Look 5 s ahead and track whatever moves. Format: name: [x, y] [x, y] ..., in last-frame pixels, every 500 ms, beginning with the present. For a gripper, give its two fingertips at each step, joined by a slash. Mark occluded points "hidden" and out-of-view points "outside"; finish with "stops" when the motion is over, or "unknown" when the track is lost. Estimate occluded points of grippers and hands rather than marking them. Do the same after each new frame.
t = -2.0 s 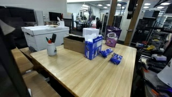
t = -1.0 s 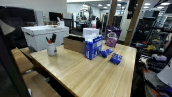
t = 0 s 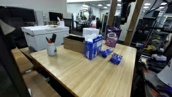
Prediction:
gripper: [125, 23]/[122, 25] [120, 33]/[117, 36] [118, 39]/[116, 43] [118, 39]/[116, 43] [117, 44]/[115, 48] [114, 45]/[112, 50] [113, 44]/[111, 49] [105, 43]/[102, 47] [104, 43]/[102, 48] [103, 45]/[104, 50] [106, 47]/[108, 52]

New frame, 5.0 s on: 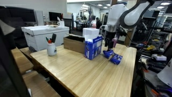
gripper: [106, 47]/[108, 52] [108, 47]/[111, 51] [108, 46]/[110, 50] [107, 47]/[111, 50] [107, 48]/[110, 51] [108, 49]/[109, 50] [109, 50]/[109, 50] [109, 48]/[109, 48] [110, 44]/[110, 45] [106, 42]/[108, 46] [106, 43]/[109, 49]

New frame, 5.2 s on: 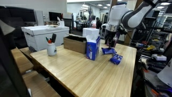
blue snack packet: [109, 51] [109, 51] [109, 51] [109, 51] [109, 50] [108, 50] [108, 48] [107, 45] [106, 36] [104, 27] [100, 27]
gripper: [106, 44]/[109, 49] [105, 46]/[108, 51] [105, 46]/[109, 51] [107, 48]/[110, 53] [107, 49]/[110, 53] [108, 50]/[109, 52] [108, 49]/[108, 50] [107, 46]/[107, 46] [107, 37]/[107, 38] [105, 28]/[105, 29] [101, 22]/[102, 23]

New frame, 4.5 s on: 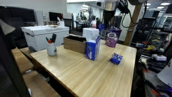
blue snack packet: [104, 27] [100, 27] [96, 26] [95, 28] [95, 32] [95, 33] [94, 32] [93, 31] [92, 30] [92, 30] [92, 31]
gripper: [105, 29]/[106, 30] [102, 23]/[102, 23] [96, 24]/[96, 25] [95, 30]/[95, 31] [95, 33]/[95, 34] [94, 35]/[95, 35] [93, 33]/[94, 34] [93, 32]/[93, 33] [92, 32]/[93, 32] [91, 31]/[92, 32] [91, 32]/[92, 33]

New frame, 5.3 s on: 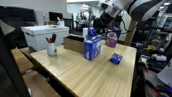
blue snack packet: [93, 32] [94, 35] [95, 36] [95, 37] [93, 39] [93, 39] [94, 40] hidden hidden hidden hidden
blue Oreo box: [93, 48] [94, 49] [95, 49] [95, 49] [95, 49] [95, 49] [95, 50] [97, 51] [95, 51] [94, 50] [94, 50]
gripper: [93, 34]/[93, 35] [95, 37]/[95, 38] [96, 39]/[96, 40] [95, 40]/[96, 41] [94, 41]/[94, 42] [94, 42]/[94, 42] [94, 42]/[96, 44] [94, 41]/[98, 45] [93, 38]/[98, 44] [93, 34]/[98, 40] [94, 33]/[98, 39]

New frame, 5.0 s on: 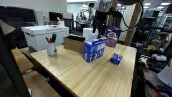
gripper: [94, 33]/[98, 39] [94, 31]/[99, 36] [97, 33]/[101, 39] [101, 38]/[104, 41] [103, 35]/[103, 36] [100, 35]/[100, 35] [97, 36]/[97, 36] [96, 37]/[96, 37] [99, 39]/[99, 39] [98, 39]/[98, 40] [96, 40]/[99, 43]

